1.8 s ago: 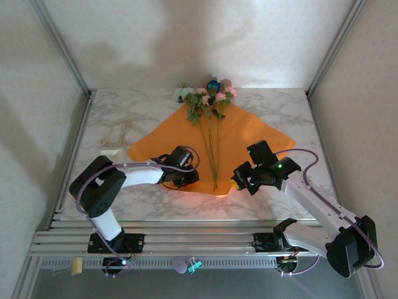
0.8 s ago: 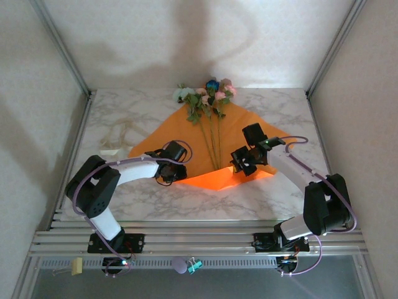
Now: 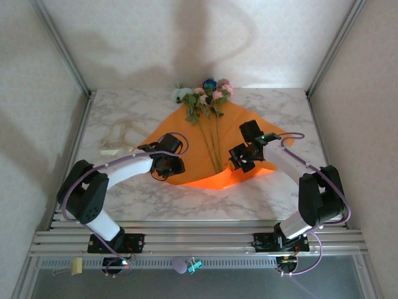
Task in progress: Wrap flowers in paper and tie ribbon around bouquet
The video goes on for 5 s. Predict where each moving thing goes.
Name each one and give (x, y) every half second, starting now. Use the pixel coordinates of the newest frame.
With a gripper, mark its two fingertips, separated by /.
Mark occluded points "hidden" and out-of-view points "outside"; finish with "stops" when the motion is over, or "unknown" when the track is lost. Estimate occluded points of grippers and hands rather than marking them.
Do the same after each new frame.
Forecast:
robot's left gripper: (173, 172)/(181, 170) (203, 176)/(214, 180) (207, 173)/(217, 183) (209, 175)/(210, 175) (206, 180)/(206, 180) (200, 179)/(200, 179) (199, 180)/(199, 180) (197, 179)/(197, 179) (195, 177)/(195, 177) (192, 179)/(192, 179) (199, 177)/(204, 177)
robot's right gripper: (231, 165)/(231, 165) (230, 167)/(230, 167) (230, 167)/(230, 167) (230, 167)/(231, 168) (236, 157)/(243, 168) (245, 173)/(251, 180) (247, 174)/(251, 179) (233, 180)/(236, 183) (231, 178)/(234, 182) (233, 184)/(236, 187) (233, 183)/(236, 187)

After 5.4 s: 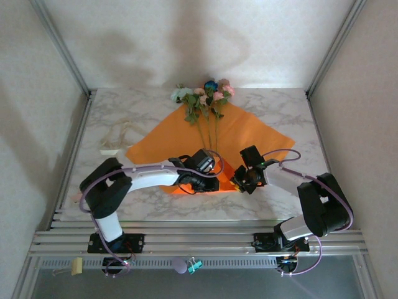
robot's left gripper: (214, 189)/(217, 189) (204, 195)/(206, 195) (224, 186)/(225, 186) (202, 193)/(204, 192) (187, 196)/(189, 196) stops
robot's right gripper: (233, 183)/(236, 187) (233, 184)/(236, 187) (233, 184)/(236, 187) (233, 184)/(236, 187) (232, 178)/(241, 187) (238, 185)/(244, 194) (233, 185)/(236, 190) (237, 183)/(241, 190) (246, 180)/(249, 186) (253, 183)/(255, 186) (253, 174)/(260, 182)

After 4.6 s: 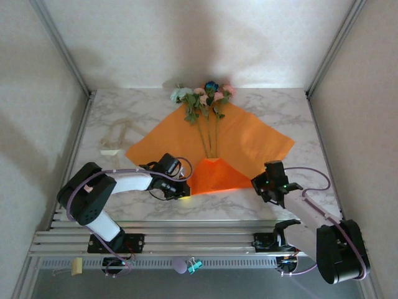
robot's left gripper: (188, 196)/(189, 196) (182, 194)/(182, 193) (170, 190)/(178, 183) (181, 192)/(183, 184) (183, 189)/(184, 186) (183, 187)/(186, 180) (164, 189)/(167, 182) (165, 183)/(165, 183) (172, 186)/(173, 185) (175, 187)/(178, 182) (173, 188)/(177, 180)
robot's right gripper: (254, 185)/(254, 185) (247, 174)/(253, 179) (227, 189)/(228, 190) stops

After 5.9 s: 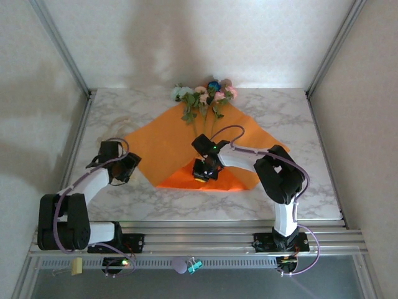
orange wrapping paper: (204, 148) (204, 147) (205, 147) (210, 147) (216, 148) (221, 148) (227, 147) stops
robot's left gripper: (132, 172)/(138, 162) (158, 188)/(163, 178) (164, 180)/(164, 180) (171, 180)/(171, 180) (172, 182)/(172, 182) (186, 181)/(186, 181) (199, 180)/(199, 180) (206, 181)/(206, 181) (207, 181)/(207, 181) (202, 177)/(213, 179) (199, 172)/(204, 170)
robot's right gripper: (198, 179)/(199, 179) (197, 178)/(198, 178) (197, 177)/(198, 178) (195, 179)/(196, 180) (190, 188)/(190, 188) (189, 188)/(190, 189) (204, 185)/(208, 187) (218, 154)/(230, 162) (213, 146)/(224, 154) (224, 152)/(224, 152) (229, 156)/(230, 156)

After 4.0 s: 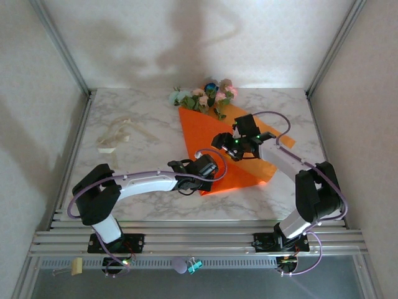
robot's left gripper: (207, 181)/(207, 181) (203, 177)/(213, 179) (199, 171)/(204, 170) (203, 178)/(207, 177) (205, 177)/(208, 176) (208, 177)/(211, 176) (201, 183)/(208, 181) (206, 173)/(210, 172) (213, 178)/(216, 178) (212, 181)/(217, 180) (196, 182)/(203, 179)
robot's right gripper: (213, 146)/(224, 153) (224, 152)/(224, 152) (229, 156)/(230, 156) (232, 156)/(240, 159) (216, 178)/(217, 178) (222, 189)/(223, 190) (222, 189)/(223, 190) (224, 188)/(225, 189) (222, 173)/(224, 175) (222, 181)/(222, 181) (223, 183)/(223, 183)

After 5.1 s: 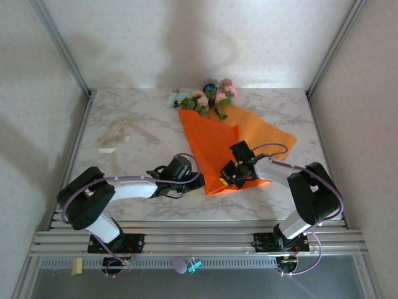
robot's left gripper: (196, 184)/(203, 181) (199, 182)/(205, 179) (202, 178)/(205, 176) (200, 175)/(205, 172) (201, 165)/(201, 165) (196, 163)/(202, 160) (205, 179)/(213, 175) (217, 195)/(223, 192) (218, 198)/(222, 196) (222, 197)/(222, 197) (215, 191)/(222, 186)
robot's right gripper: (223, 183)/(223, 183) (223, 183)/(223, 183) (222, 183)/(223, 183) (224, 182)/(224, 182) (224, 182)/(224, 183) (229, 182)/(232, 184) (233, 185)/(237, 188) (234, 187)/(237, 189) (235, 187)/(237, 189) (236, 187)/(238, 188) (235, 180)/(238, 183)

